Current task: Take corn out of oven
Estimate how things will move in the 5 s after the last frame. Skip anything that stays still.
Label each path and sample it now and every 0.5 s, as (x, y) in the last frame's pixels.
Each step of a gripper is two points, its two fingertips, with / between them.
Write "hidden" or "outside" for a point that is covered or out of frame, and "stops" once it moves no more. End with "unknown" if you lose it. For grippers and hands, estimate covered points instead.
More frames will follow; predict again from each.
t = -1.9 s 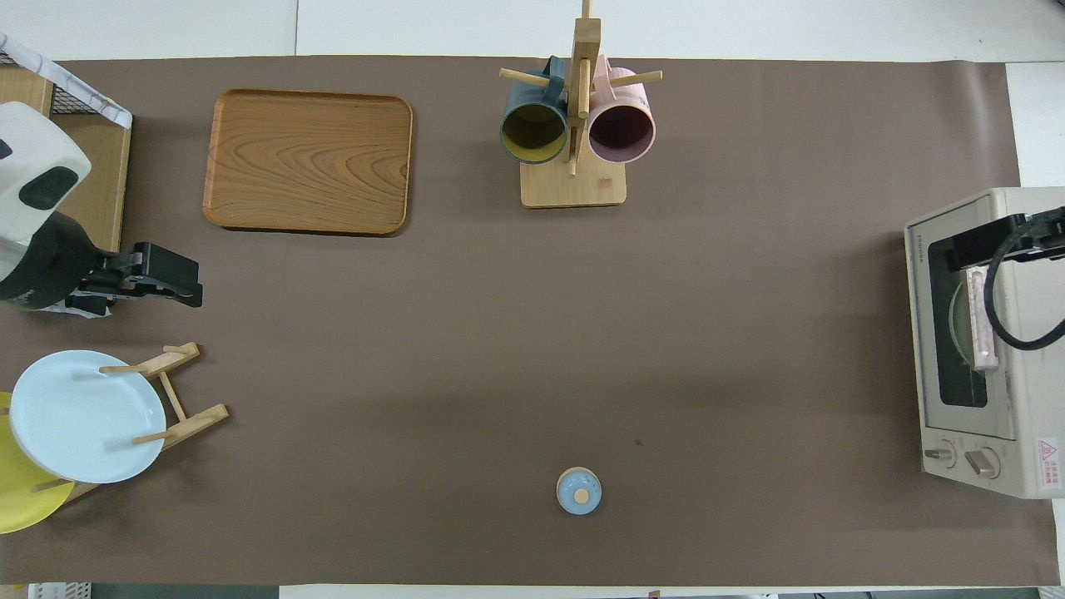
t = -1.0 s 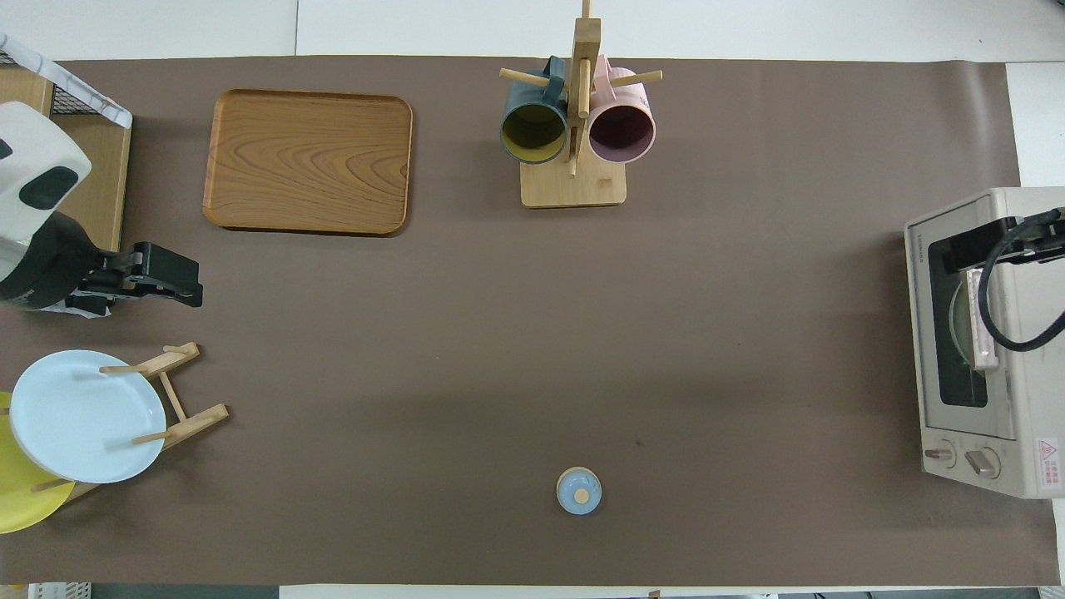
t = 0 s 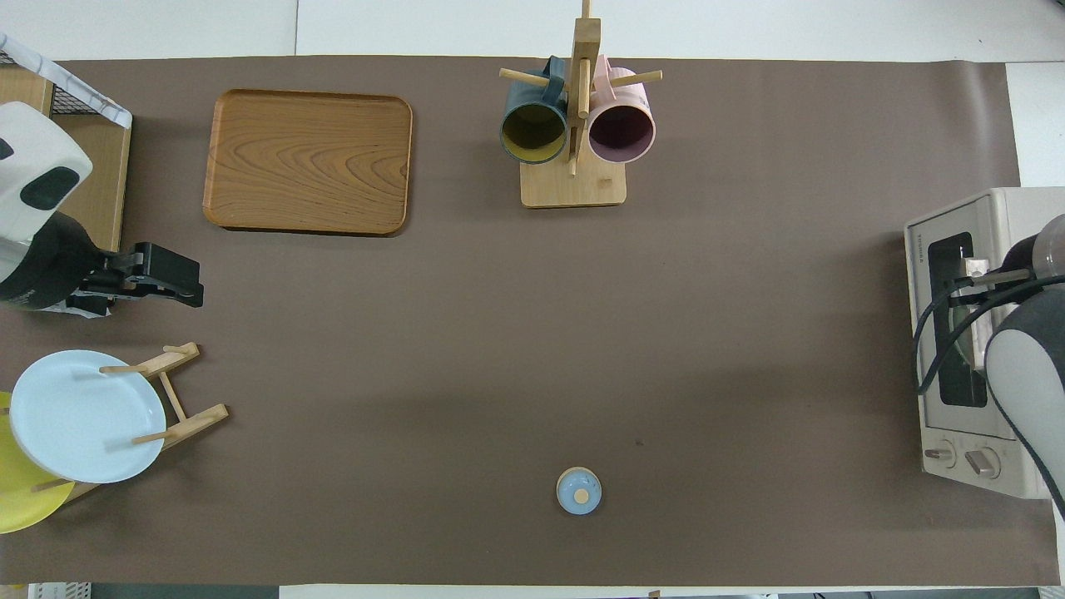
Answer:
toaster oven door with glass window: (955, 314) (955, 314) (955, 314) (955, 314) (952, 314) (922, 317) (886, 321) (864, 326) stops
robot's right gripper: (974, 296)/(973, 296) (983, 313)/(982, 313) (986, 320)/(985, 320) (993, 322)/(992, 322) (983, 321)/(982, 322) (919, 321)/(918, 321) (837, 309)/(837, 309) (799, 311)/(798, 311) (789, 303)/(788, 303) (836, 298)/(813, 302) (912, 315)/(865, 322)

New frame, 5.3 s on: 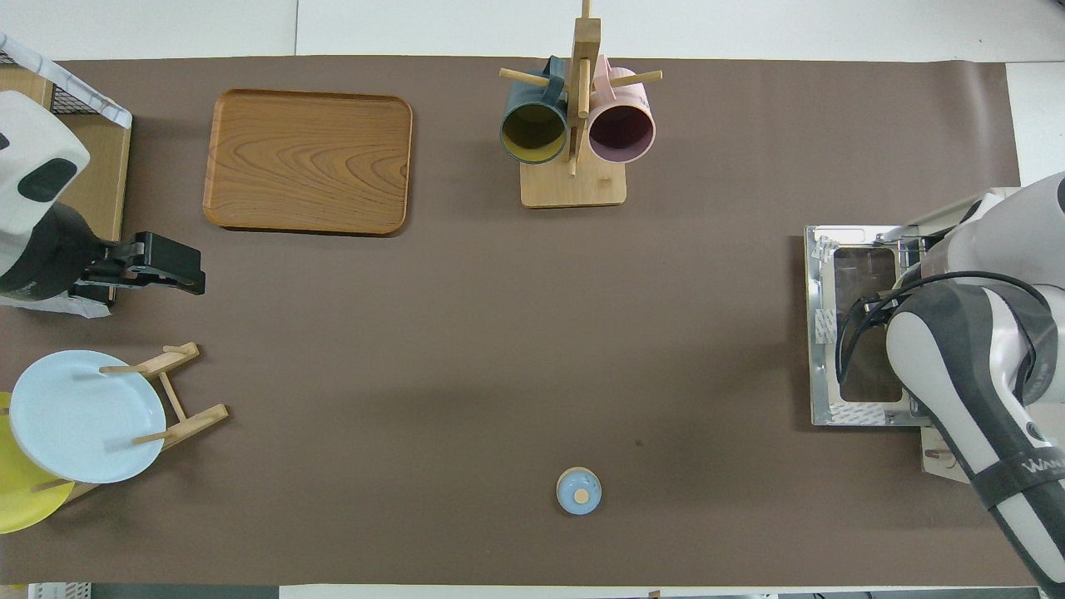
yellow corn cob: hidden (935, 323) (932, 318) (887, 299) (779, 309) (649, 333) hidden hidden (548, 354) stops
pale green plate: hidden (950, 319) (947, 314) (903, 296) (769, 301) (634, 330) (560, 348) (546, 350) stops
robot's left gripper: (190, 278)/(99, 288) (191, 278)/(99, 287) (191, 273)/(99, 282) (191, 270)/(99, 280) (190, 267)/(99, 277) (191, 266)/(100, 276) (191, 266)/(100, 275) (193, 263)/(102, 272) (257, 269)/(171, 276) (470, 320)/(394, 320) (557, 329)/(494, 336)
robot's right gripper: (899, 316)/(860, 322) (899, 321)/(867, 326) (897, 327)/(894, 327) (856, 317)/(854, 318) (707, 323)/(705, 324) (558, 342)/(556, 342) (491, 356)/(489, 356) (519, 351)/(479, 351) (650, 315)/(622, 316) (755, 316)/(754, 316) (775, 321)/(775, 321)

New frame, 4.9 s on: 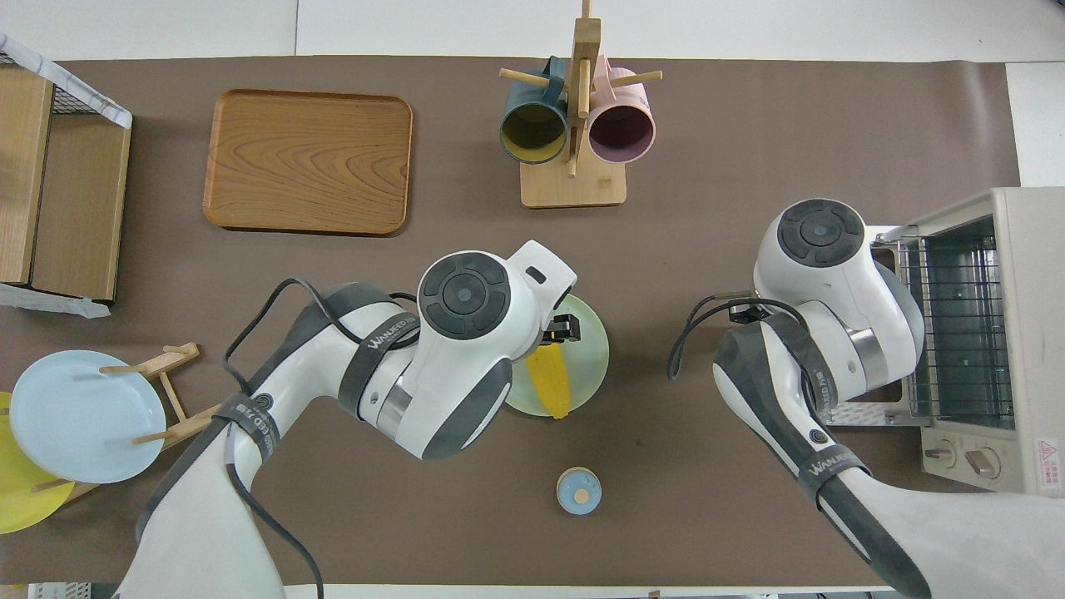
yellow corn cob: (548, 354) (548, 354) (554, 358) (547, 357) (522, 337) (410, 249) (331, 182) (328, 172) (335, 175) (331, 170) (343, 168)
toaster oven door with glass window: (862, 326) (862, 326) (862, 326) (863, 326) (888, 320) (946, 314) (955, 314) stops
robot's left gripper: (552, 328)/(488, 333) (566, 324)/(508, 337) (563, 319)/(506, 334) (554, 326)/(514, 336) (536, 306)/(505, 316) (401, 205)/(367, 214) (341, 143)/(309, 151) (338, 144)/(308, 151) (345, 147)/(314, 152) (341, 142)/(311, 144) (347, 138)/(290, 143)
robot's right gripper: (773, 322)/(772, 322) (790, 318)/(789, 318) (802, 317)/(802, 317) (806, 317)/(805, 317) (875, 308)/(874, 308) (982, 309)/(982, 309) (999, 317)/(990, 319) (1053, 304)/(991, 318) (1039, 264)/(945, 283) (1030, 265)/(937, 281) (1022, 263)/(930, 280)

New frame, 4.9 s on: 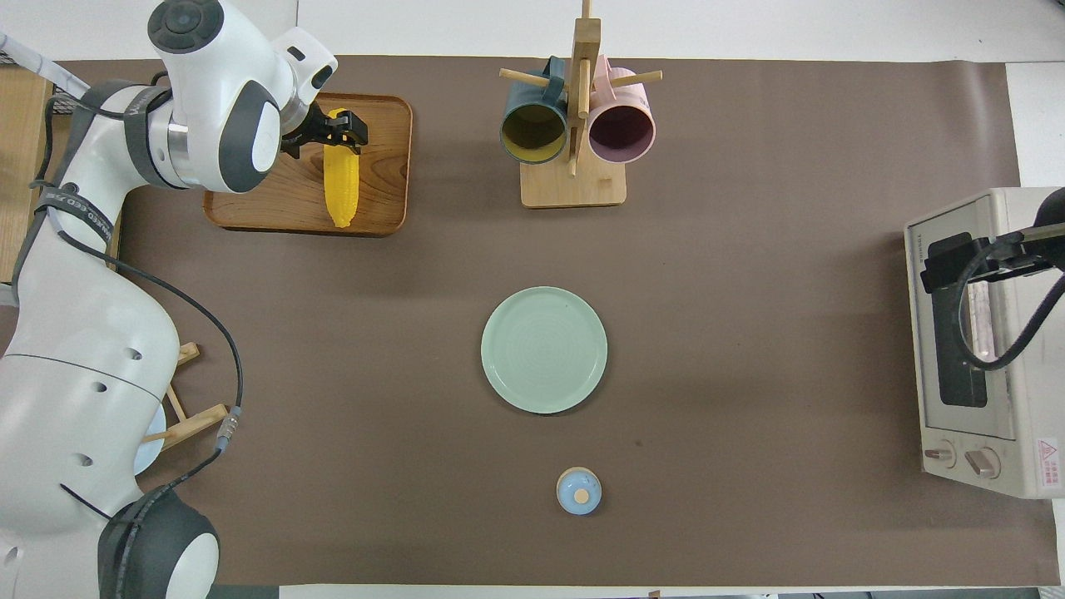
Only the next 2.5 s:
robot's left gripper: (350, 142)/(295, 146) (300, 128)/(234, 135) (231, 188)/(151, 197) (175, 295)/(82, 307) (168, 321)/(74, 334) (138, 299)/(42, 312)
robot's right gripper: (1025, 264)/(933, 280) (1033, 261)/(940, 277) (1038, 254)/(944, 270) (1054, 253)/(959, 267) outside/(970, 266) (1063, 246)/(969, 258)

